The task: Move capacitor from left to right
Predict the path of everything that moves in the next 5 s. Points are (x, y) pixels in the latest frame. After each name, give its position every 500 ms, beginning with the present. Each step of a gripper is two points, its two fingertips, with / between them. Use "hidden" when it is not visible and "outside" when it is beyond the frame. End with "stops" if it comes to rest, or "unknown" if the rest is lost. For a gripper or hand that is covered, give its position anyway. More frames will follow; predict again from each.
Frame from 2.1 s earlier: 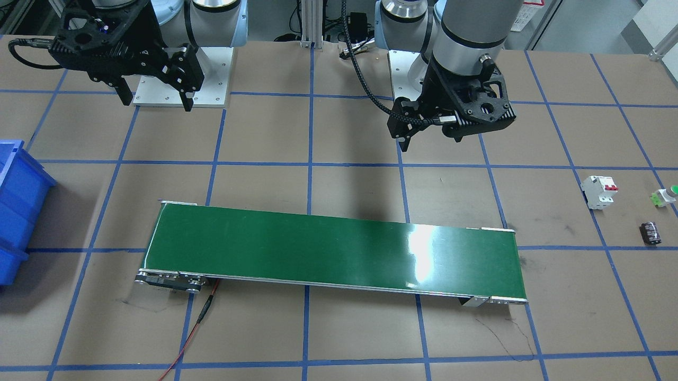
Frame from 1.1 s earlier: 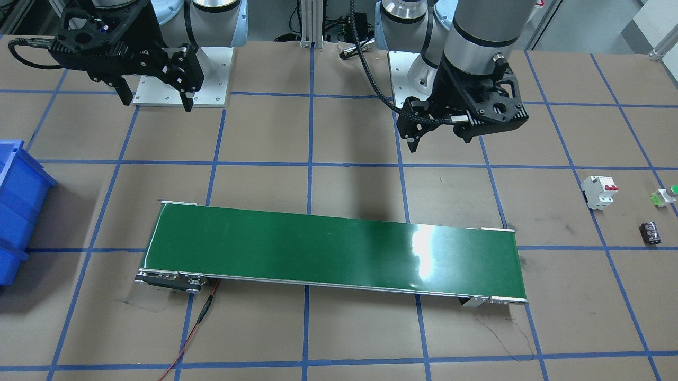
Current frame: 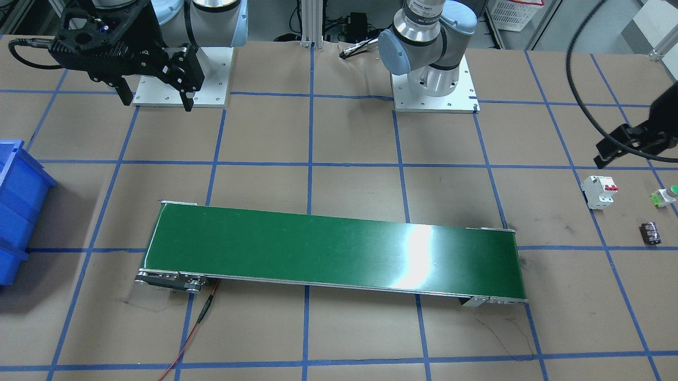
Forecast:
small black cylindrical capacitor: (650, 233) (650, 233) (650, 233) (650, 233) (650, 233) (650, 233) (650, 233) (652, 233) (658, 231) (650, 233) (626, 239)
robot's left gripper: (645, 156)/(600, 165) (677, 175)/(639, 182) outside/(664, 199) outside/(658, 218) outside/(646, 227) (676, 232)/(640, 227) (677, 238)/(641, 232) (671, 236)/(637, 231) (659, 234)/(645, 232) (675, 224)/(662, 223) outside/(672, 208)

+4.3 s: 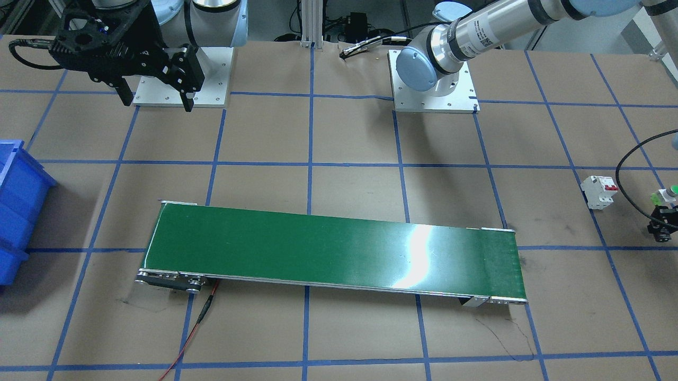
small black cylindrical capacitor: (661, 231) (637, 237) (613, 242) (586, 248) (518, 255) (484, 260) (471, 261) (456, 263) (441, 265) (421, 263) (400, 261)
robot's left gripper: (663, 231)/(650, 230) outside/(674, 211) (674, 215)/(659, 215) (588, 247)/(572, 247) (515, 259)/(499, 258) (488, 259)/(473, 257) (482, 266)/(467, 264) (471, 265)/(454, 264) (458, 237)/(418, 236) (468, 185)/(422, 185) (473, 148)/(425, 147)
robot's right gripper: (188, 110)/(133, 105) (188, 110)/(133, 105) (188, 110)/(133, 105) (188, 110)/(133, 105) (188, 110)/(133, 105) (188, 110)/(133, 105) (188, 110)/(133, 105) (188, 110)/(133, 105) (188, 112)/(133, 107) (189, 160)/(135, 154) (209, 228)/(162, 223)

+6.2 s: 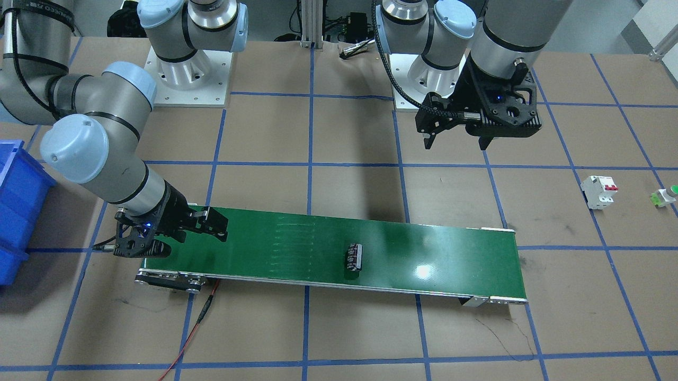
small black cylindrical capacitor: (354, 257) (335, 256) (316, 254) (297, 253) (277, 251) (259, 250) (240, 249) (216, 248) (184, 245) (160, 243) hidden
robot's right gripper: (225, 236)/(187, 238) (227, 242)/(190, 243) (229, 241)/(191, 245) (232, 240)/(194, 244) (242, 241)/(205, 245) (251, 240)/(213, 241) (246, 242)/(207, 241) (239, 243)/(202, 242) (221, 243)/(192, 241) (173, 239)/(158, 237) (26, 214)/(7, 216)

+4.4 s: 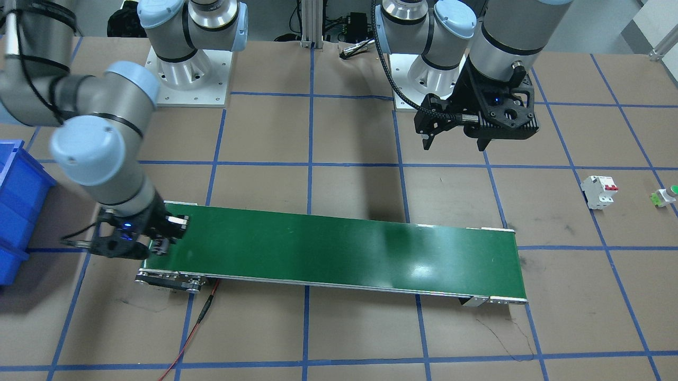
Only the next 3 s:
robot's right gripper: (193, 241)/(178, 240) (65, 222)/(47, 223) outside outside outside (58, 168)/(2, 180) (188, 155)/(134, 159)

